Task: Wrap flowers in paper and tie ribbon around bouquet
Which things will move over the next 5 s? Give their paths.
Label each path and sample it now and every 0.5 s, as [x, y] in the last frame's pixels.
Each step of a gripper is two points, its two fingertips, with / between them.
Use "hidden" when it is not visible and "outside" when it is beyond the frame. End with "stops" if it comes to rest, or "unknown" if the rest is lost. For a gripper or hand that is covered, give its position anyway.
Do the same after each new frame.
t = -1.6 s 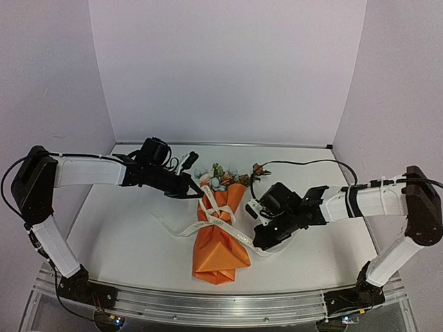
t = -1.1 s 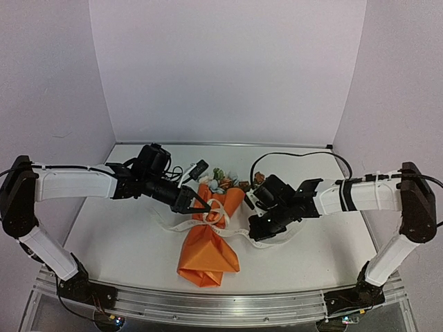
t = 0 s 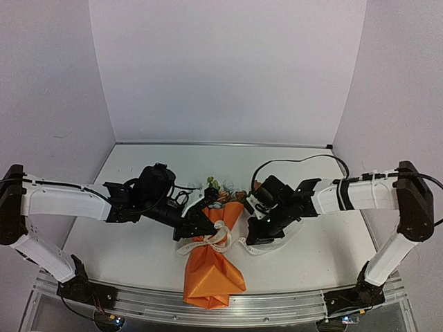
left gripper: [217, 230]/[216, 233] [217, 236]/[215, 239] [217, 243]/[216, 251] [218, 244]/[217, 255] [221, 236]/[220, 249] [224, 234]/[223, 245] [226, 236]/[225, 245] [228, 237]/[227, 245] [229, 231]/[229, 245] [223, 214]/[226, 231] [208, 198]/[207, 201]
right gripper: [246, 241]/[248, 244] [233, 241]/[234, 243] [227, 236]/[229, 239] [226, 233]/[228, 237] [226, 232]/[228, 236] [224, 231]/[226, 235] [220, 229]/[222, 232] [216, 226]/[217, 229] [212, 223]/[214, 226] stops

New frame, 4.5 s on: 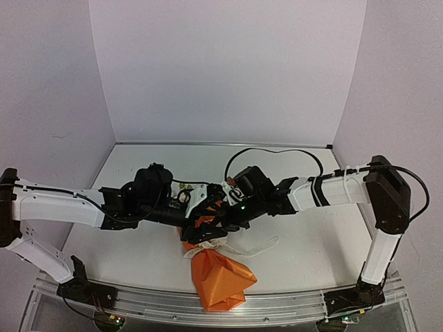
left gripper: [224, 215]/[228, 234] [208, 196]/[207, 200] [209, 217]/[208, 219] [211, 225]/[210, 228] [213, 226]/[212, 229] [214, 226]/[213, 228] [216, 225]/[214, 228] [217, 224]/[215, 227] [215, 222]/[214, 225] stops

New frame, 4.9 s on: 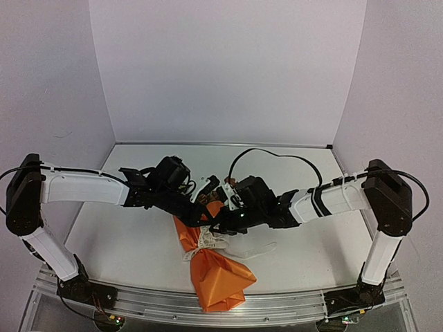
left gripper: [215, 221]/[213, 223] [213, 222]/[210, 225] [207, 220]/[206, 224] [202, 219]/[201, 222] [201, 218]/[199, 220] [202, 219]/[201, 221] [203, 221]/[201, 224] [203, 220]/[201, 223] [199, 217]/[197, 220] [197, 214]/[195, 217] [194, 216]/[192, 219]
right gripper: [210, 228]/[211, 231] [206, 224]/[208, 228] [205, 224]/[207, 227] [204, 223]/[206, 227] [204, 223]/[205, 226] [204, 223]/[205, 226] [205, 224]/[206, 227] [205, 224]/[207, 228] [208, 227]/[209, 230] [216, 236]/[218, 239] [225, 245]/[226, 248]

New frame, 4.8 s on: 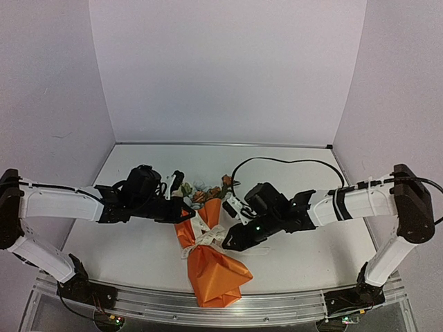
orange-wrapped flower bouquet: [210, 246] [212, 244] [213, 243] [218, 236] [219, 234] stops
cream printed ribbon: [212, 237] [212, 238] [211, 239] [214, 232] [215, 229] stops
left gripper: [196, 213]/[195, 216] [190, 221]/[189, 224] [184, 228]/[183, 231] [190, 210]/[189, 213] [192, 200]/[190, 203] [187, 205]/[180, 213] [190, 213]/[181, 225] [193, 214]/[186, 225] [194, 214]/[190, 220] [192, 214]/[191, 216] [184, 213]/[183, 216]
right gripper: [222, 244]/[224, 248] [228, 246]/[230, 249] [235, 247]/[237, 251] [234, 245]/[237, 250] [235, 240]/[238, 247] [235, 239]/[239, 246] [235, 238]/[238, 246] [235, 238]/[238, 245] [234, 237]/[238, 244] [236, 238]/[239, 244] [243, 242]/[246, 248]

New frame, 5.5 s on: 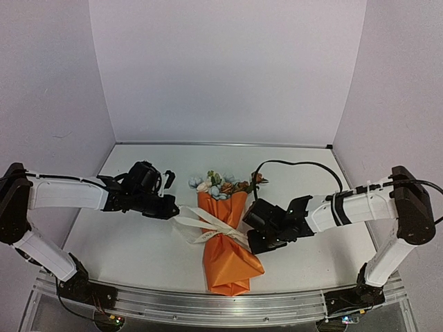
orange-wrapped flower bouquet: [226, 234] [230, 232] [228, 232] [227, 232] [225, 232] [224, 232] [224, 232] [224, 232] [220, 232] [217, 231] [215, 230]
left gripper: [179, 210]/[178, 213] [173, 208]/[172, 210] [170, 209]/[169, 212] [175, 210]/[171, 217] [179, 210]/[173, 223] [185, 212]/[178, 228] [194, 215]/[189, 229] [193, 217]/[191, 221] [189, 212]/[188, 215] [185, 208]/[184, 211] [181, 206]/[180, 209]
right gripper: [248, 244]/[251, 250] [253, 242]/[255, 248] [244, 240]/[246, 247] [245, 238]/[250, 246] [248, 236]/[255, 244] [251, 234]/[260, 243] [255, 234]/[264, 242] [248, 238]/[258, 246] [248, 234]/[255, 240] [252, 232]/[255, 237] [268, 234]/[270, 239]

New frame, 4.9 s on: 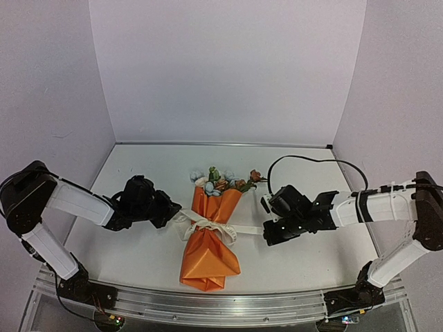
cream printed ribbon: [213, 226] [216, 226] [217, 228] [217, 228] [217, 228] [216, 228] [216, 225] [214, 223] [211, 221] stops
left gripper: [181, 206]/[180, 209] [180, 205]/[179, 208] [186, 205]/[185, 207] [188, 205]/[187, 208] [188, 205]/[187, 208] [185, 205]/[184, 207] [178, 209]/[176, 212] [172, 210]/[171, 213] [169, 206]/[168, 208] [166, 201]/[164, 203] [167, 206]/[166, 208]
right gripper: [264, 234]/[266, 239] [283, 236]/[285, 241] [277, 232]/[280, 239] [239, 237]/[244, 243] [228, 239]/[233, 244] [229, 240]/[232, 244] [240, 236]/[242, 241] stops

